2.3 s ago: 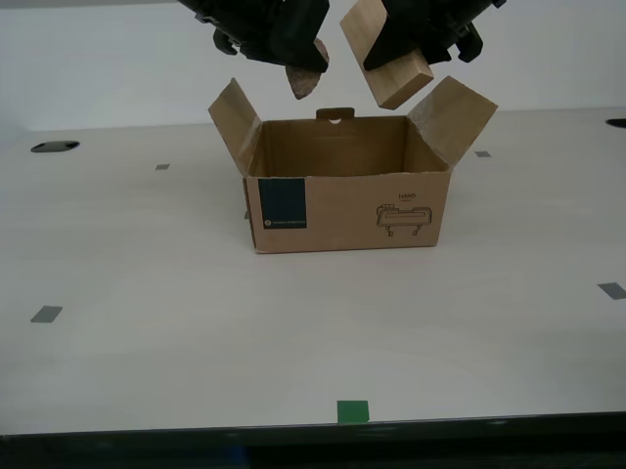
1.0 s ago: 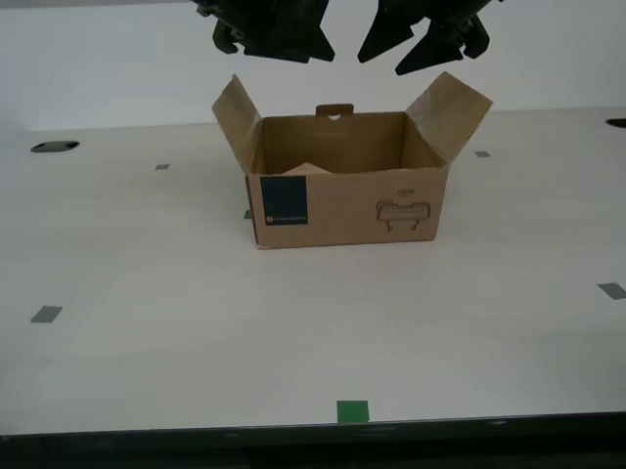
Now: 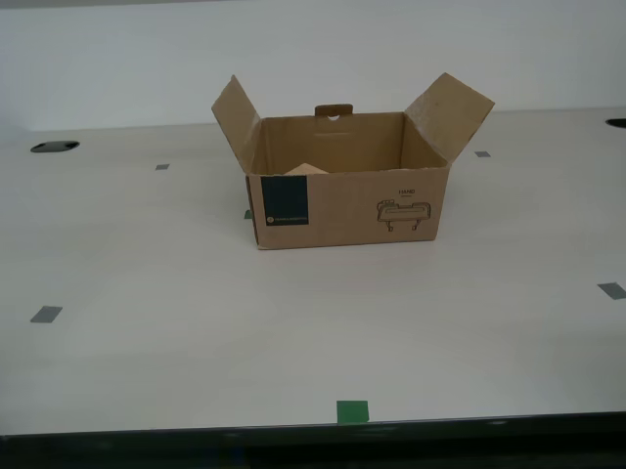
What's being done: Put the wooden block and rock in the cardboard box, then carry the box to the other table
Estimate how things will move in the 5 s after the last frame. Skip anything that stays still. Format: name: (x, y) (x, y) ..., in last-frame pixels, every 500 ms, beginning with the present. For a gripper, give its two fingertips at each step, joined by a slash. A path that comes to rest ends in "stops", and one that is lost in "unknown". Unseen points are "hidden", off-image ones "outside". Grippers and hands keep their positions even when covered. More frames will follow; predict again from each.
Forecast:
left gripper: outside outside (189, 1)/(221, 0) (187, 4)/(219, 0) (191, 61)/(223, 43) (194, 80)/(226, 62) (195, 78)/(227, 61) (196, 79)/(228, 61) (198, 83)/(230, 65) (206, 104)/(237, 85) (220, 124)/(252, 106)
right gripper: outside outside outside outside (496, 20)/(558, 29) (483, 13)/(541, 29) (463, 38)/(517, 54) (443, 82)/(494, 95) (424, 112)/(472, 123) (412, 108)/(461, 120) (410, 107)/(459, 120)

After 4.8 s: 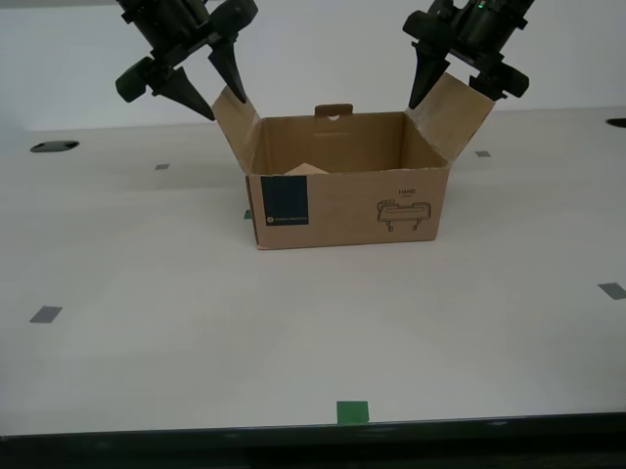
cardboard box: (348, 172) (348, 172) (348, 172) (348, 172) (348, 172) (348, 172) (347, 172) (345, 173) (353, 161) (355, 151) (357, 141)
wooden block: (315, 187) (315, 187) (315, 187) (315, 187) (315, 187) (315, 187) (316, 185) (317, 185) (322, 175) (324, 167) (326, 160)
left gripper: (213, 119)/(245, 102) (229, 131)/(262, 112) (229, 131)/(263, 113) (232, 137)/(265, 121) (235, 143)/(266, 128) (241, 136)/(265, 125) (251, 127)/(260, 123) (255, 123)/(259, 121) (259, 115)/(263, 113) (258, 109)/(262, 107) (256, 103)/(260, 101)
right gripper: (411, 107)/(460, 120) (409, 107)/(458, 120) (408, 107)/(457, 120) (405, 107)/(454, 120) (402, 107)/(451, 120) (409, 113)/(445, 122) (424, 128)/(436, 132) (429, 135)/(434, 137) (435, 119)/(440, 121) (438, 104)/(443, 106) (441, 90)/(446, 92)

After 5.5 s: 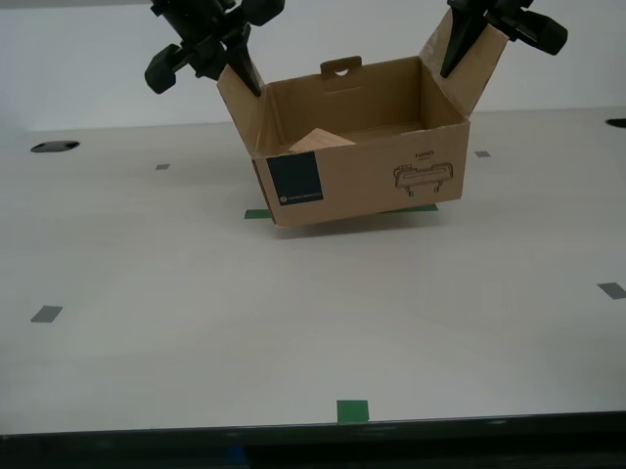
cardboard box: (358, 133) (359, 133) (359, 131) (358, 129) (358, 128) (359, 126) (360, 125) (359, 125) (356, 122) (354, 120) (354, 117)
wooden block: (328, 153) (322, 158) (319, 158) (317, 153) (317, 152) (318, 150) (319, 148) (318, 148) (317, 145) (316, 142) (317, 140)
left gripper: (254, 98)/(258, 96) (256, 98)/(260, 96) (257, 94)/(261, 92) (258, 88)/(262, 86) (258, 86)/(262, 84) (260, 83)/(264, 81) (262, 80)/(265, 78) (262, 79)/(266, 77) (263, 74)/(267, 72) (264, 71)/(268, 69) (265, 67)/(269, 65)

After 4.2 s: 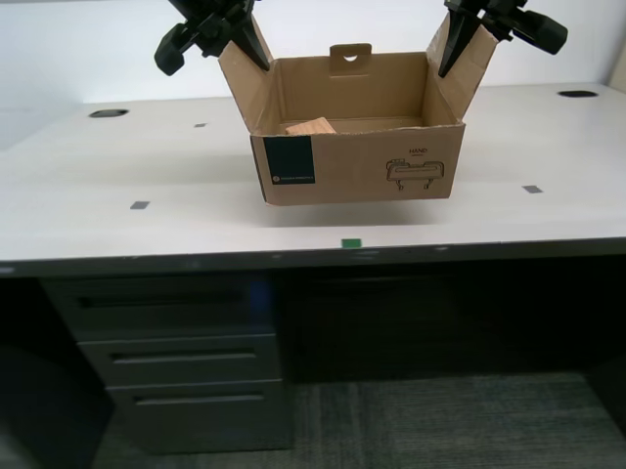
left gripper: (264, 71)/(268, 69) (264, 71)/(268, 69) (266, 67)/(270, 65) (267, 69)/(271, 67) (266, 73)/(270, 71) (267, 71)/(271, 69) (265, 75)/(268, 73) (263, 76)/(267, 74) (261, 78)/(265, 76) (261, 79)/(265, 77) (260, 84)/(264, 82)

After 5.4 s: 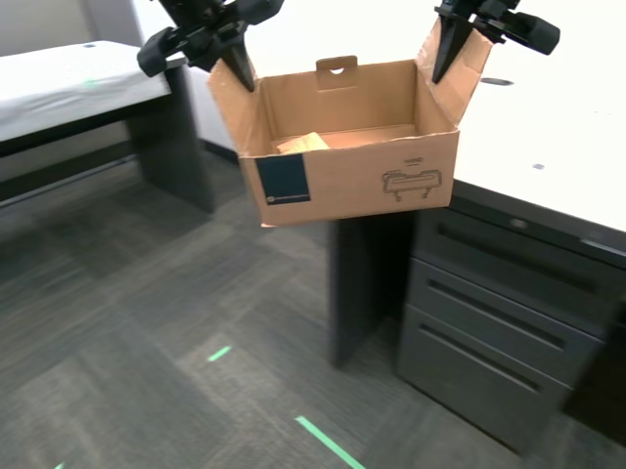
cardboard box: (347, 132) (335, 136) (328, 135) (329, 133) (331, 134) (327, 132) (327, 133) (326, 131) stops
wooden block: (309, 158) (298, 160) (290, 158) (288, 153) (289, 154) (288, 153) stops
left gripper: (248, 93)/(252, 91) (237, 93)/(241, 91) (228, 89)/(231, 87) (223, 83)/(227, 81) stops
right gripper: (434, 82)/(439, 84) (424, 85)/(429, 87) (418, 86)/(423, 88) (420, 85)/(424, 87) (420, 85)/(424, 87) (418, 85)/(423, 87) stops

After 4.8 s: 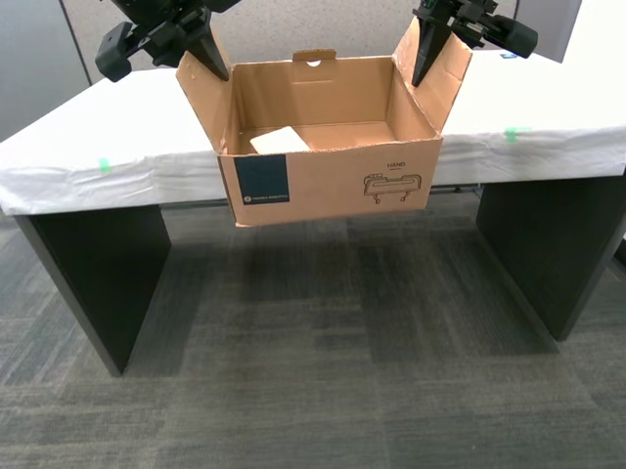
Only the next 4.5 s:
cardboard box: (323, 130) (323, 129) (323, 129) (323, 131) (325, 133) (324, 131) (321, 126) (308, 101) (318, 61) (331, 78)
wooden block: (285, 151) (285, 151) (285, 150) (285, 154) (285, 155) (285, 153) (283, 149) (273, 124) (285, 86) (293, 103)
left gripper: (224, 82)/(228, 80) (224, 82)/(228, 80) (224, 81)/(228, 79) (222, 85)/(226, 83) (222, 86)/(226, 84) (223, 84)/(227, 82) (222, 78)/(225, 76) (210, 54)/(214, 52) (225, 20)/(229, 18) (234, 41)/(237, 39)
right gripper: (414, 86)/(419, 88) (414, 86)/(419, 88) (414, 86)/(419, 88) (413, 85)/(418, 87) (414, 85)/(418, 87) (413, 85)/(418, 87) (412, 81)/(416, 82) (400, 51)/(405, 53) (405, 15)/(410, 16) (412, 33)/(417, 34)

